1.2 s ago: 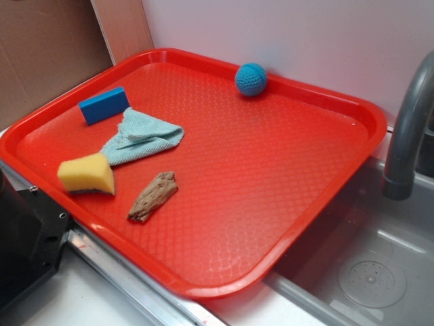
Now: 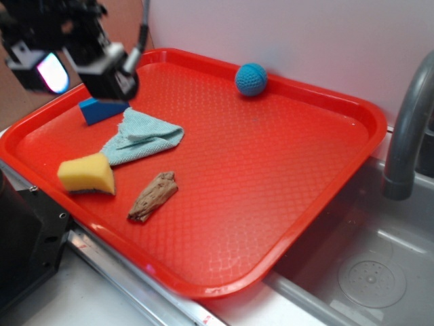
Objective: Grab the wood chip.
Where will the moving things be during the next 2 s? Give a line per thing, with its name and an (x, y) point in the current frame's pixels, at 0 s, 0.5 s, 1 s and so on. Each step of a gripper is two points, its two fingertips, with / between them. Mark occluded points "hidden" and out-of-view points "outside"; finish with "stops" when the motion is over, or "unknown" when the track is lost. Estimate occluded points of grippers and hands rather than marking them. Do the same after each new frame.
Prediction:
brown wood chip: (153, 197) (153, 197) (154, 198) (155, 189) (155, 173)
robot's right gripper: (64, 88)/(118, 91) (129, 151)/(176, 163) (153, 186)/(195, 206) (162, 198)/(187, 209) (156, 176)/(181, 186)

